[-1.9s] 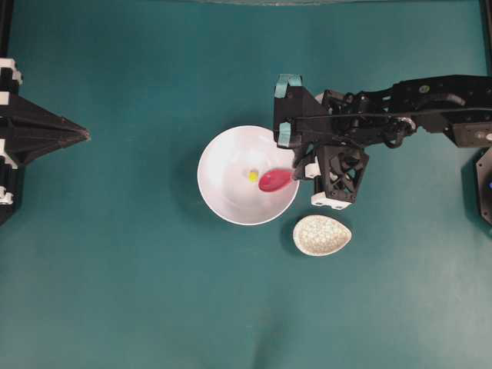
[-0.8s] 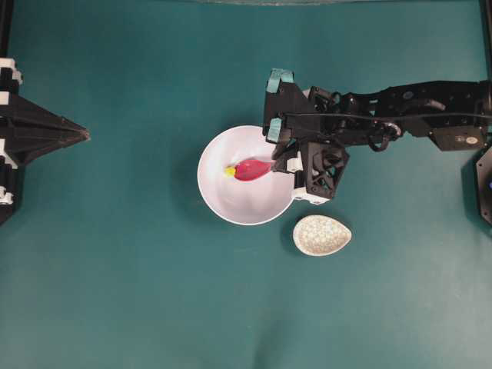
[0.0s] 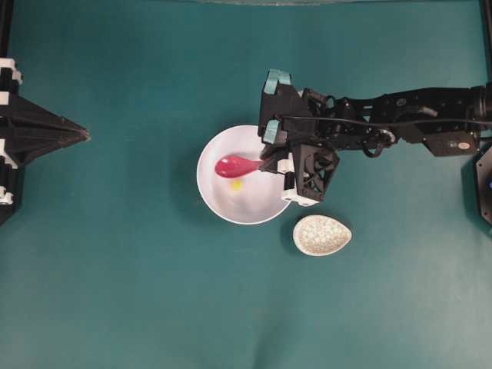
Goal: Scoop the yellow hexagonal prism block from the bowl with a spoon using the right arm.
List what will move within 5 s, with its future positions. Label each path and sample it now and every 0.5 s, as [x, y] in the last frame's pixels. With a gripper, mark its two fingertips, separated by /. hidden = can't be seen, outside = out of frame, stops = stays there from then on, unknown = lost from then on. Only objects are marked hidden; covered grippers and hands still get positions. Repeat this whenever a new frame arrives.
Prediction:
red spoon: [247, 165] [245, 163] [271, 171] [277, 177] [282, 180] [278, 180] [257, 172] [240, 165] [239, 168] [238, 168] [246, 168]
yellow hexagonal block: [237, 184] [254, 179] [254, 179] hidden [254, 179] [251, 177] [231, 169] [217, 164] [214, 163] [218, 163] [227, 164]
robot's right gripper: [263, 174]/[265, 147] [261, 172]/[263, 145] [294, 180]/[295, 152] [293, 187]/[296, 160] [299, 185]/[303, 159] [295, 187]/[299, 162] [269, 178]/[273, 152] [249, 170]/[254, 144] [254, 179]/[258, 154] [254, 178]/[258, 153] [261, 179]/[266, 154]

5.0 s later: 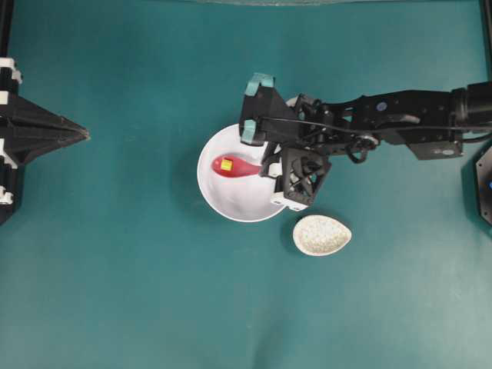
red spoon: [246, 168] [265, 167] [271, 163] [274, 158] [277, 152] [281, 142] [286, 132] [290, 122] stops
yellow hexagonal block: [227, 165] [242, 163] [246, 159] [247, 154] [248, 149] [252, 139] [257, 130] [261, 121] stops
robot's right gripper: [262, 179]/[266, 154] [280, 177]/[284, 151] [286, 179]/[290, 154] [287, 179]/[290, 153] [295, 166]/[296, 137] [312, 143]/[312, 111] [314, 140]/[314, 107] stops

